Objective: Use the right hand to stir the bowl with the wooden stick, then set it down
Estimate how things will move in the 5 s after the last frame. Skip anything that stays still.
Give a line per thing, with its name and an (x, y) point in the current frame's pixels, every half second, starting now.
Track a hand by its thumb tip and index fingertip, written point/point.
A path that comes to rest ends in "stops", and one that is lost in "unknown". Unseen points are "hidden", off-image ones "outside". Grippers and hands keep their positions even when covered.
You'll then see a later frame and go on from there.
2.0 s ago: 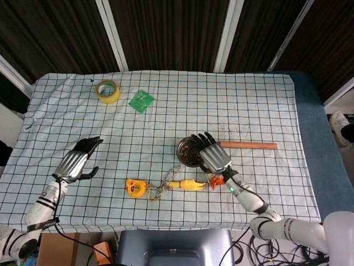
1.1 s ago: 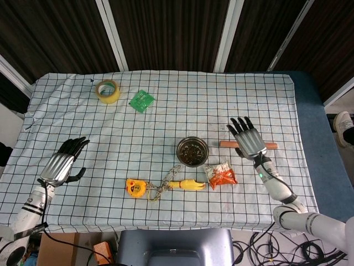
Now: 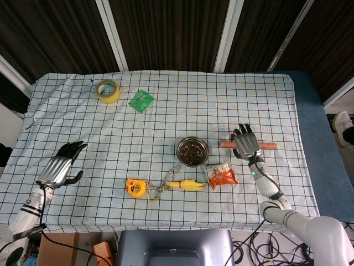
wooden stick: (249, 145) (249, 145) (239, 139) (238, 136) (237, 136) (240, 137) (241, 138) (247, 139) (246, 142) (249, 146) (237, 142)
right robot hand: (235, 150)/(232, 137) (234, 149)/(232, 138) (228, 139)/(229, 131) (230, 132)/(233, 123) (238, 132)/(242, 125) (243, 133)/(244, 127) (245, 134)/(241, 128) (249, 133)/(241, 128) (243, 136)/(238, 131) (245, 143)/(241, 138) (234, 141)/(229, 136)

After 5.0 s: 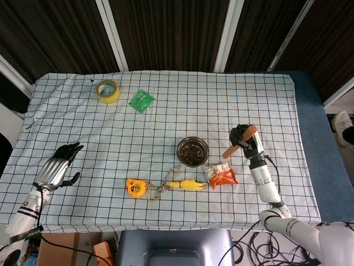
wooden stick: (240, 142) (201, 140) (197, 144) (197, 145) (194, 142) (194, 145) (196, 143) (211, 138) (255, 146) (268, 154) (262, 159)
left robot hand: (79, 173)/(84, 146) (75, 172)/(80, 145) (74, 173)/(79, 146) (75, 175)/(80, 148) (74, 177)/(79, 149) (74, 177)/(79, 150) (73, 178)/(79, 150) (69, 183)/(74, 154) (58, 198)/(62, 170) (54, 205)/(59, 178) (57, 206)/(61, 178)
right robot hand: (237, 141)/(232, 136) (193, 140)/(190, 134) (188, 144)/(185, 138) (188, 145)/(185, 139) (184, 144)/(182, 137) (185, 145)/(183, 139) (187, 144)/(184, 138) (199, 141)/(196, 134) (237, 153)/(235, 144) (250, 163)/(249, 152) (247, 167)/(244, 146)

